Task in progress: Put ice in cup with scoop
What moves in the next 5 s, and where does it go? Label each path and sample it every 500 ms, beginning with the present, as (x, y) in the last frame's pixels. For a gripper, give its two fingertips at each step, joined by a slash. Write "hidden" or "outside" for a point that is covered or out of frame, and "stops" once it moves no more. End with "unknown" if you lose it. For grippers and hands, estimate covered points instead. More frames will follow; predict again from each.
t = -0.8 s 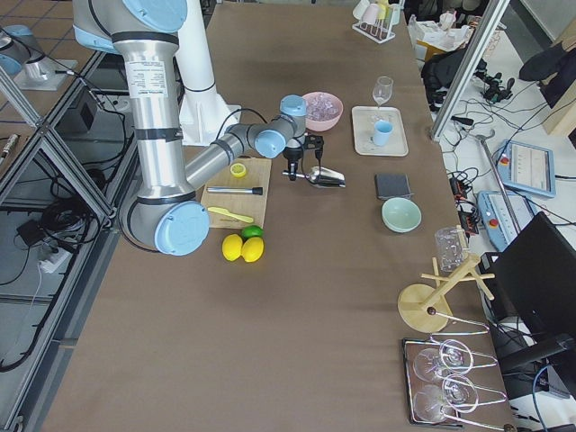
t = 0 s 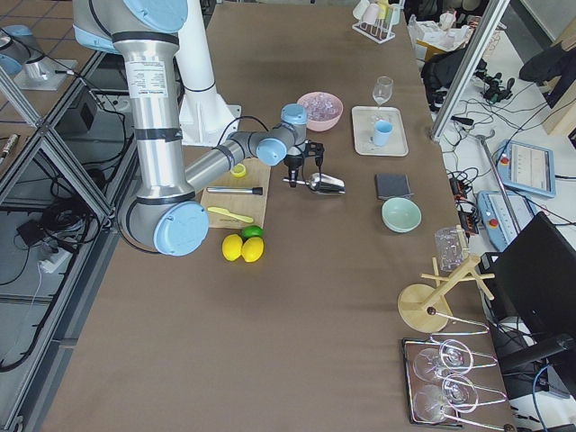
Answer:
robot's right gripper: (293, 182)/(293, 186) (292, 177)/(292, 186) (287, 167)/(288, 185) (294, 178)/(297, 197) (304, 204)/(309, 224) (318, 247)/(322, 270) (309, 302)/(312, 334) (306, 321)/(307, 354) (322, 286)/(320, 317) (324, 276)/(321, 307) (323, 271)/(320, 302)

